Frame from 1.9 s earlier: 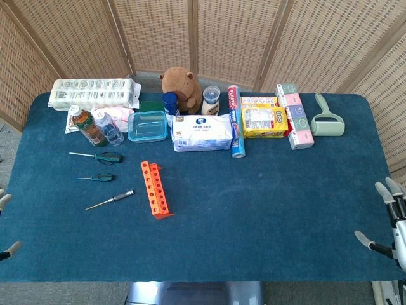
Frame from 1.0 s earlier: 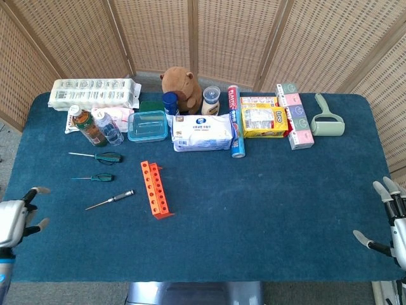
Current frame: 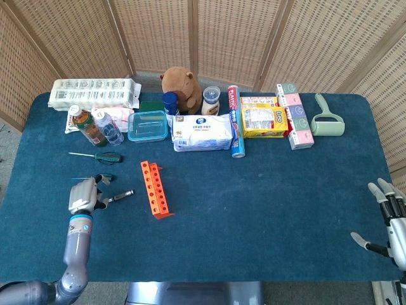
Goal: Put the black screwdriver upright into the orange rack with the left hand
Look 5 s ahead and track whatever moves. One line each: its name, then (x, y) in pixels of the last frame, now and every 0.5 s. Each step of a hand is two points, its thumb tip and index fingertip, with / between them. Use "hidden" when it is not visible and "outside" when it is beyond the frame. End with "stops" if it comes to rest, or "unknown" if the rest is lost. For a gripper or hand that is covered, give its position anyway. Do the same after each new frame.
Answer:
left robot hand: (107, 200)/(109, 184) (115, 201)/(116, 185) (120, 201)/(122, 186) (124, 202)/(126, 188) (125, 201)/(128, 190) (127, 201)/(130, 191) (126, 201)/(130, 191) stops

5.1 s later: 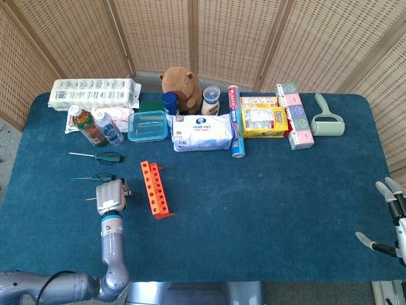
black screwdriver: (112, 196) (109, 193) (113, 189) (109, 183) (110, 173) (114, 163) (119, 161) (124, 160) (127, 160) stops
left robot hand: (124, 198)/(128, 190) (116, 192)/(121, 184) (104, 189)/(110, 182) (100, 181)/(107, 176) (100, 173)/(107, 167) (103, 163)/(110, 158) (108, 160)/(115, 155) (114, 158)/(121, 153) (116, 158)/(123, 153) (119, 158)/(125, 154) (119, 157)/(126, 152)

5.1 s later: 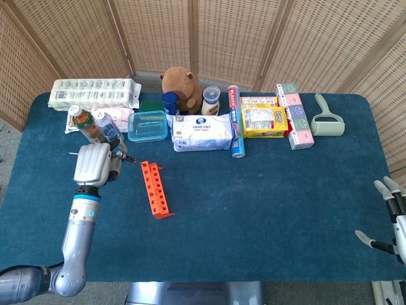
black screwdriver: (129, 159) (134, 158) (136, 159) (136, 161) (135, 163) (141, 163) (143, 163) (143, 163) (143, 163) (144, 164) (146, 165)
left robot hand: (119, 156)/(126, 151) (124, 154)/(129, 149) (128, 155)/(134, 150) (128, 158)/(134, 153) (127, 159)/(133, 154) (128, 163)/(134, 143) (129, 165)/(135, 134) (119, 180)/(126, 145) (118, 183)/(127, 150) (123, 184)/(134, 150) (118, 182)/(127, 147)

